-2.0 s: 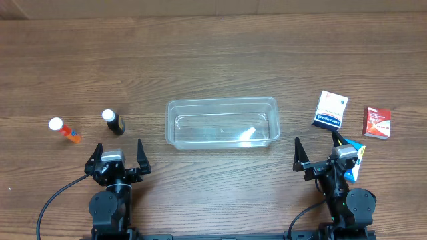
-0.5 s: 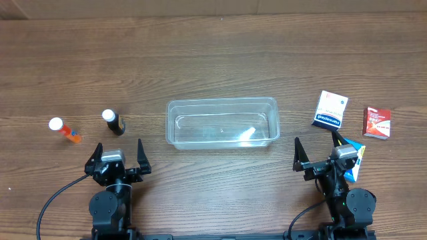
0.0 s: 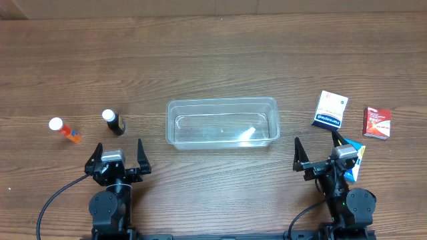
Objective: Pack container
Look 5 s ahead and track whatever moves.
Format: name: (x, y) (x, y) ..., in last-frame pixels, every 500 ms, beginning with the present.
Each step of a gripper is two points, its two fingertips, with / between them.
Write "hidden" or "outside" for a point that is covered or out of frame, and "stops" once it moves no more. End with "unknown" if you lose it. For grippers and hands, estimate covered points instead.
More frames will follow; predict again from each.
robot's left gripper: (102, 145)/(138, 141) (102, 145)/(138, 141) (90, 141)/(130, 136) (84, 119)/(125, 113) (94, 111)/(133, 105) (85, 112)/(119, 101) (102, 121)/(123, 115) (106, 119)/(118, 115) (108, 120)/(116, 117) (127, 96)/(137, 95) (173, 107)/(182, 106)
robot's right gripper: (297, 140)/(332, 132) (297, 140)/(331, 132) (307, 130)/(342, 127) (308, 102)/(344, 104) (308, 106)/(342, 112) stops

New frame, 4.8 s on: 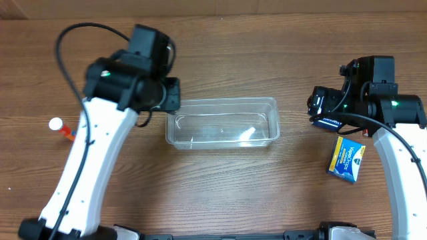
orange tube with white cap: (65, 131) (65, 131) (65, 131) (65, 131) (65, 131) (65, 131) (65, 131) (66, 131) (69, 130) (123, 109) (170, 117)
robot's left gripper: (162, 99)/(171, 99) (179, 113)/(187, 113) (176, 114)/(193, 112) (158, 94)/(195, 92) (46, 106)/(83, 81) (30, 139)/(57, 110) (51, 144)/(72, 122) (57, 134)/(65, 126) (61, 132)/(65, 128) (108, 103)/(114, 101) (168, 114)/(174, 114)

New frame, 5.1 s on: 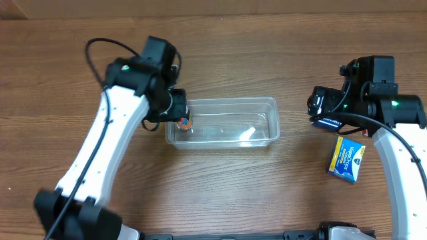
orange tube with white cap: (179, 120) (175, 131) stops
white and navy Hansaplast box: (330, 111) (330, 111) (330, 111) (330, 111) (330, 111) (330, 111) (330, 111) (330, 111) (330, 112) (319, 88) (296, 97)
robot's left gripper: (172, 117)/(178, 116) (171, 130)/(177, 130) (163, 130)/(186, 128) (150, 99)/(187, 98) (83, 83)/(124, 69) (90, 82)/(128, 69) stops
robot's right gripper: (309, 104)/(343, 111) (309, 105)/(343, 111) (309, 105)/(343, 111) (310, 104)/(345, 111) (336, 74)/(372, 85) (323, 96)/(354, 106) (316, 106)/(345, 115) (317, 109)/(342, 116) (319, 113)/(338, 118) (310, 88)/(333, 92) (257, 102)/(281, 101)

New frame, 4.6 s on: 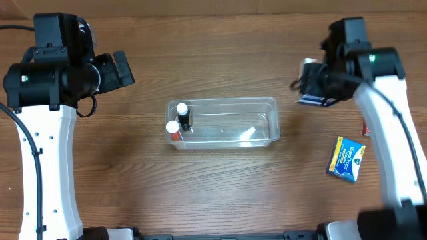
white and navy Hansaplast box: (316, 83) (291, 100) (266, 118) (261, 119) (258, 122) stops
blue and yellow VapoDrops box: (346, 159) (346, 159) (346, 159) (346, 159) (346, 159) (346, 159) (346, 159) (346, 160) (346, 160) (346, 158) (346, 151)
robot's right gripper: (300, 87)/(324, 89) (253, 108)/(277, 107) (253, 123)/(276, 122) (249, 125)/(272, 124) (243, 128)/(273, 126) (246, 107)/(278, 105) (354, 87)/(388, 108) (339, 140)/(367, 160) (335, 146)/(363, 164) (331, 149)/(359, 166) (334, 151)/(353, 163)

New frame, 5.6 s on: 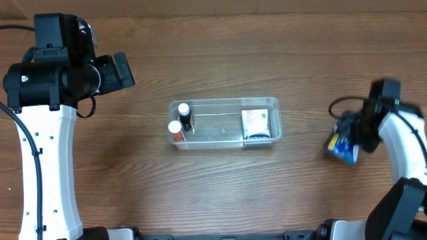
orange tube with white cap: (175, 131) (175, 131) (176, 130) (176, 127) (177, 125) (177, 122) stops
blue and yellow VapoDrops box: (346, 142) (298, 90) (234, 108) (229, 121) (229, 122) stops
robot's right gripper: (336, 134)/(356, 145) (278, 85)/(302, 86) (222, 111)/(244, 108) (217, 119)/(238, 116) (218, 123)/(239, 121) (215, 125)/(244, 121) (298, 56)/(333, 71) (376, 95)/(407, 112) (370, 109)/(400, 122) (361, 115)/(390, 127) (361, 119)/(385, 129)

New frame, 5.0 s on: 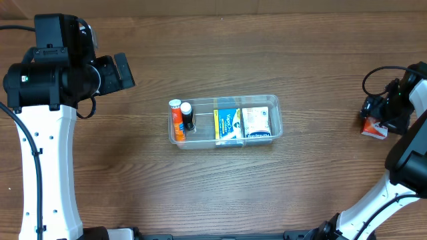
small red medicine box: (377, 123) (370, 109) (331, 92) (270, 92) (259, 117) (257, 123) stops
robot's left gripper: (91, 85)/(129, 73) (91, 85)/(129, 73) (91, 85)/(129, 73) (91, 85)/(129, 73) (91, 85)/(129, 73) (91, 85)/(129, 73) (91, 85)/(129, 73) (91, 85)/(129, 73) (91, 85)/(129, 73) (118, 75)/(157, 75) (140, 83)/(173, 82)
robot's right gripper: (361, 119)/(385, 129) (361, 119)/(378, 127) (332, 75)/(353, 76) (253, 99)/(273, 94) (250, 125)/(269, 122) (244, 124)/(272, 120) (256, 121)/(257, 121) (254, 128)/(255, 128) (261, 111)/(265, 110) (303, 81)/(328, 84) (319, 84)/(343, 89)

